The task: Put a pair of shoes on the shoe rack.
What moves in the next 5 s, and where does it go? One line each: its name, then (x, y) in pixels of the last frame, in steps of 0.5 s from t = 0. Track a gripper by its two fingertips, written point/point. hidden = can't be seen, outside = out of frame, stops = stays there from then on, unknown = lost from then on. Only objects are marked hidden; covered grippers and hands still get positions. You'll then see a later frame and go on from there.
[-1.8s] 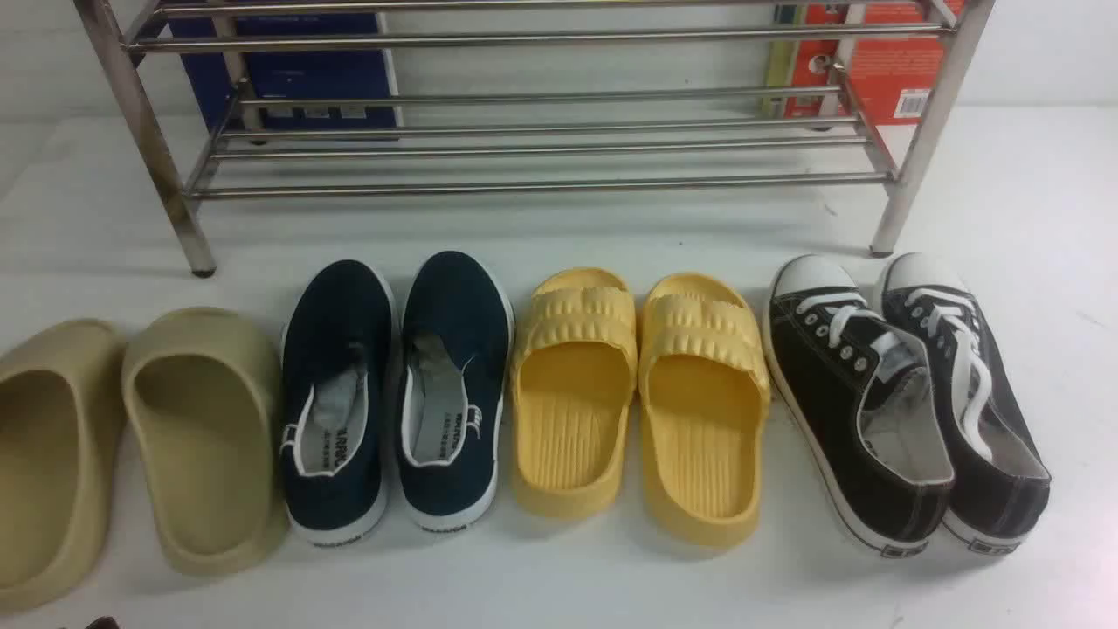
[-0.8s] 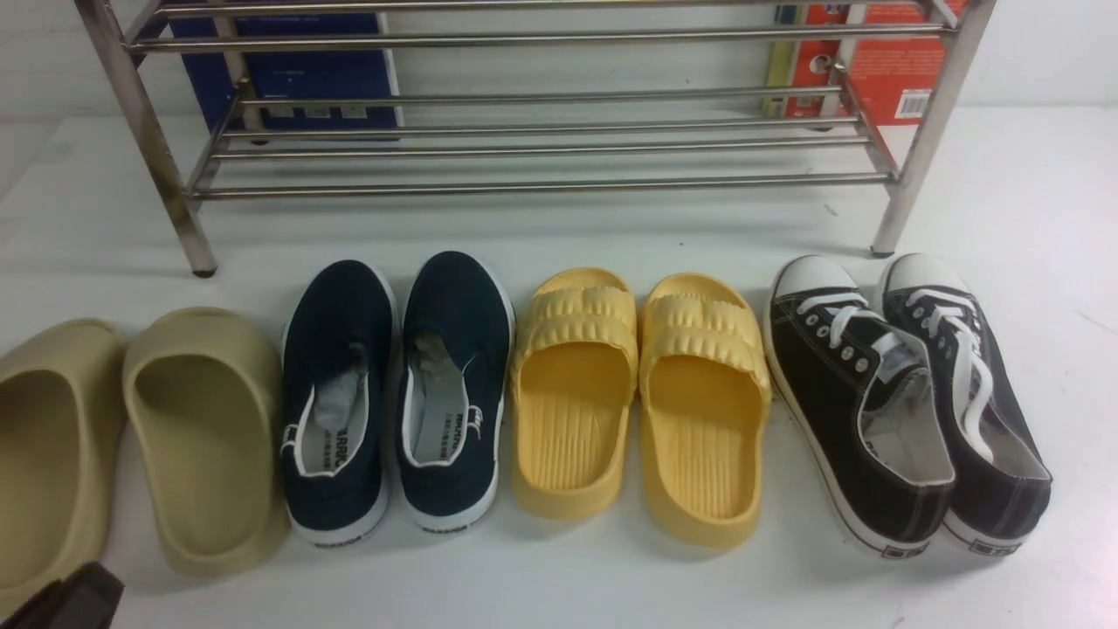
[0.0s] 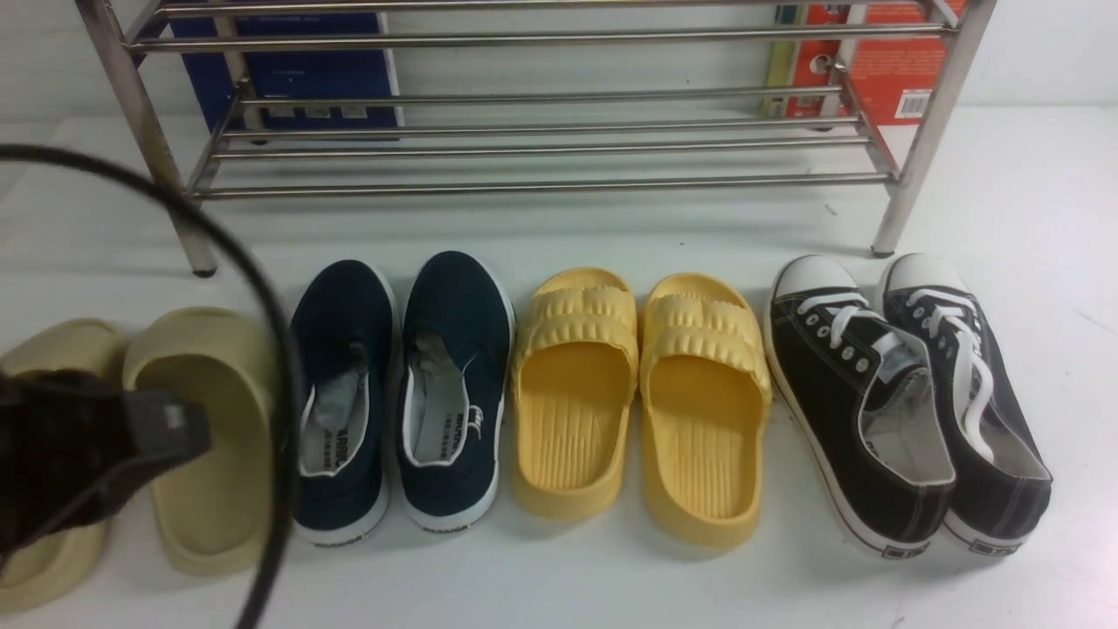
navy slip-on shoe: (337, 400) (337, 400) (337, 400) (337, 400) (328, 386) (316, 369) (304, 304) (292, 207) (306, 162) (306, 133) (303, 126)
robot's left gripper: (196, 432)/(196, 432) (378, 443)/(378, 443) (338, 424)/(338, 424) (333, 416)/(373, 411) (349, 446)/(380, 444) (358, 438)/(360, 437) (301, 324)/(304, 324) (314, 229)/(316, 229) (318, 179)/(320, 179) (330, 154)/(332, 155) (325, 150)/(327, 151)

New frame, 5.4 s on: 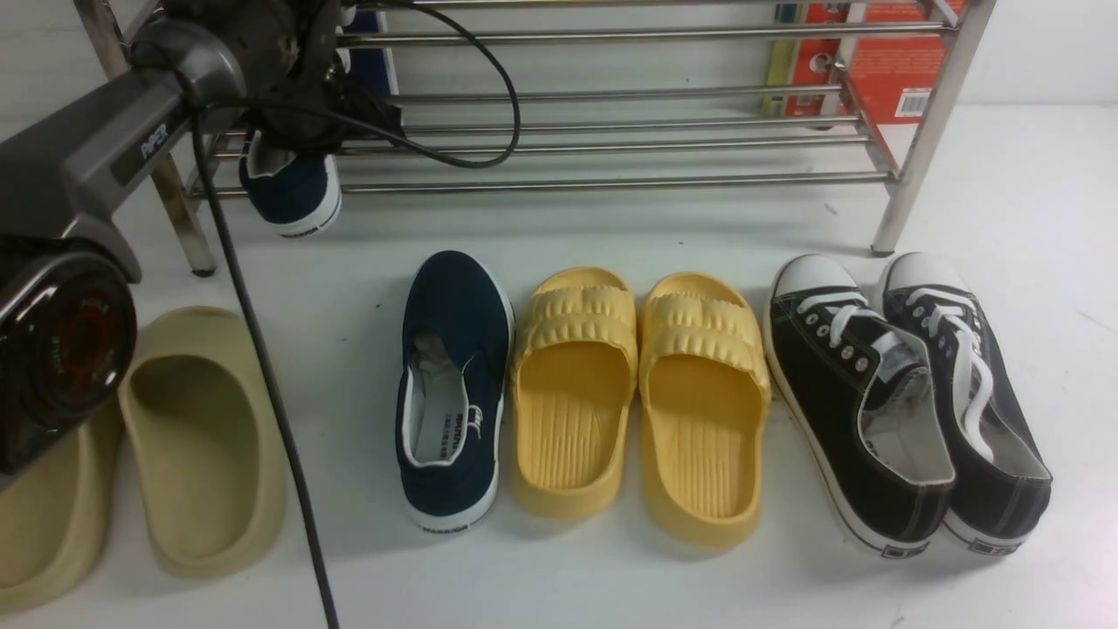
robot's left gripper: (316, 142)/(328, 144) (300, 107)/(331, 111) (295, 104)/(329, 105) (293, 109)/(293, 109) (312, 314)/(312, 314) (263, 327)/(263, 327) (273, 306)/(273, 306) (306, 264)/(306, 264) (300, 193)/(300, 193) (271, 271)/(271, 271) (337, 252)/(337, 252)

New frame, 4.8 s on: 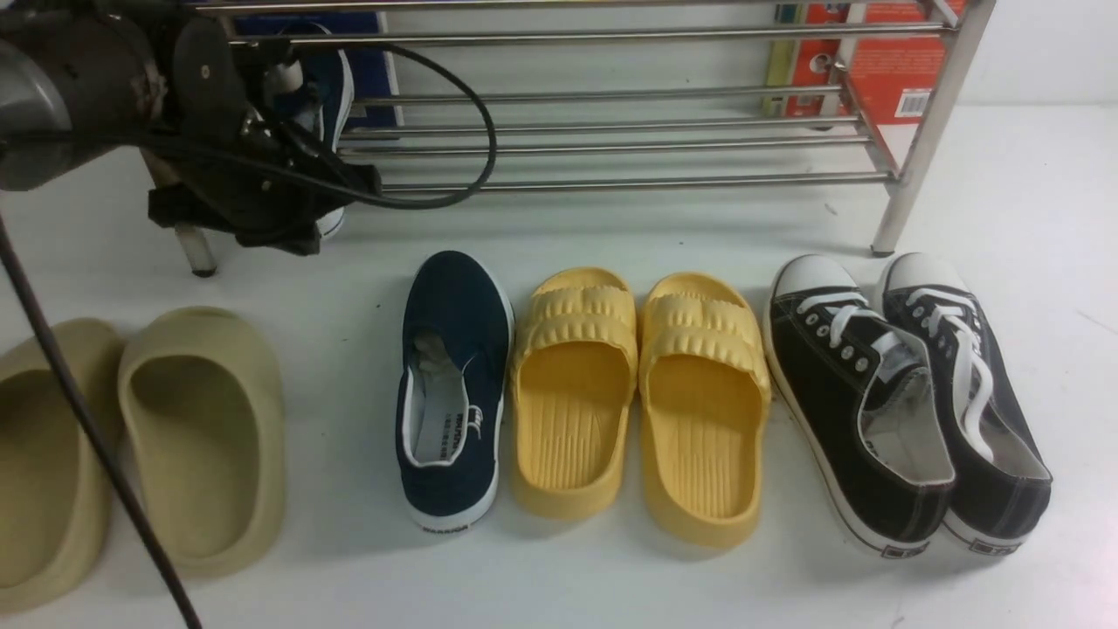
navy slip-on shoe: (300, 131) (299, 131) (281, 136) stops
navy slip-on shoe: (454, 390) (454, 390) (454, 390) (454, 390) (454, 390) (451, 384) (436, 357) (422, 330) (423, 252) (395, 166) (391, 136)
robot's left gripper: (317, 245)/(317, 245) (330, 221)/(330, 221) (292, 176)/(292, 176) (309, 205)/(309, 205) (394, 416)/(395, 416) (388, 423)/(437, 420) (416, 437)/(417, 437) (367, 375)/(369, 375) (369, 289)/(371, 289) (357, 196)/(358, 195) (353, 168)/(354, 168)

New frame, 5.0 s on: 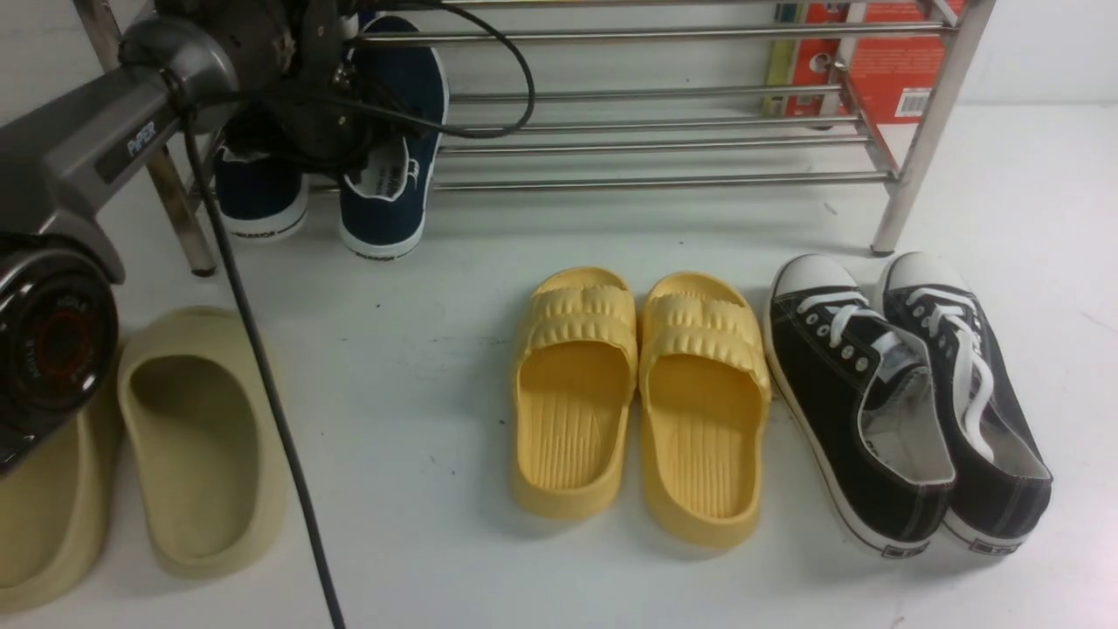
robot's left gripper: (353, 168)/(354, 168) (350, 156)/(352, 156) (344, 131)/(358, 130) (314, 111)/(345, 108) (330, 157)/(351, 156) (392, 257)/(392, 257) (374, 229)/(374, 229) (397, 202)/(397, 202) (280, 367)/(280, 367) (171, 531)/(171, 531) (165, 560)/(165, 560)

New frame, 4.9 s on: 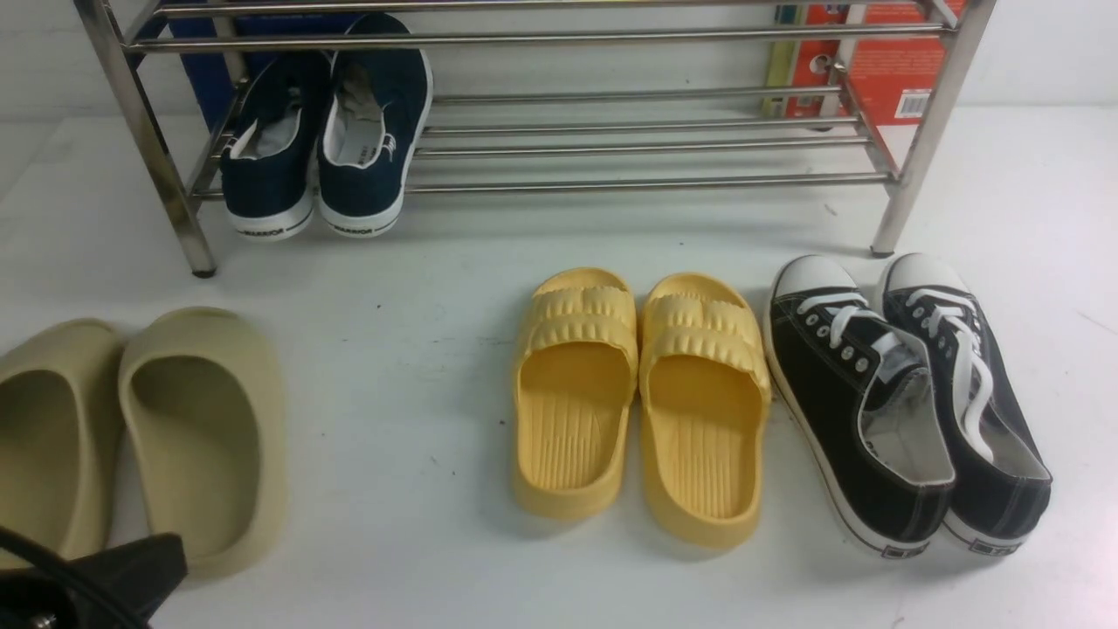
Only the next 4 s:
robot's left gripper: (167, 559)/(167, 559) (22, 550)/(22, 550) outside outside stops

